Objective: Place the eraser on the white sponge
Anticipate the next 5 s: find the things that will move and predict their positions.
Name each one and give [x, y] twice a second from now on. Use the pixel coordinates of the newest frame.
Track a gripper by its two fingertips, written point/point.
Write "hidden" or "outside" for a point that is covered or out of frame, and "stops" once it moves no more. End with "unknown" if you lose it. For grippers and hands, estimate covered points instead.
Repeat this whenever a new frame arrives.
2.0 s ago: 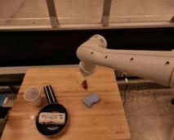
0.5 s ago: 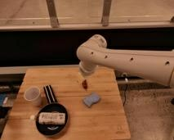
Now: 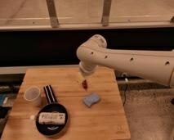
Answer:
robot's right gripper: [79, 83]/[91, 73] [71, 86]/[82, 74] [59, 89]/[69, 77] [56, 90]/[66, 78] [54, 93]/[63, 81] [49, 95]/[57, 83] [44, 98]/[52, 86] [43, 99]/[51, 88] [45, 99]/[54, 89] [48, 100]/[57, 90] [43, 101]/[51, 90]

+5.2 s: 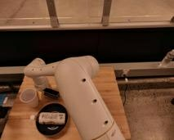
black eraser with white stripes: [51, 93] [49, 93] [50, 95] [52, 97] [59, 91] [74, 88] [81, 88] [82, 89] [85, 89] [89, 90] [93, 91]
robot's right gripper: [41, 101]/[49, 90] [38, 101]/[46, 90] [41, 98]/[44, 94] [45, 97]/[46, 96] [51, 90]/[52, 90] [66, 84]/[67, 83] [75, 83]/[76, 82] [75, 83]/[76, 82] [79, 81]/[80, 80] [84, 81]/[85, 81] [87, 85]/[88, 85]

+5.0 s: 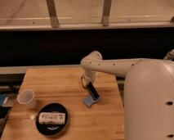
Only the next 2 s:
black eraser with white stripes: [93, 91] [92, 94] [92, 97] stops
robot's right gripper: [87, 85]/[88, 85] [88, 88]/[89, 87] [86, 92]/[87, 91] [81, 95]/[89, 91] [79, 95]/[91, 89]

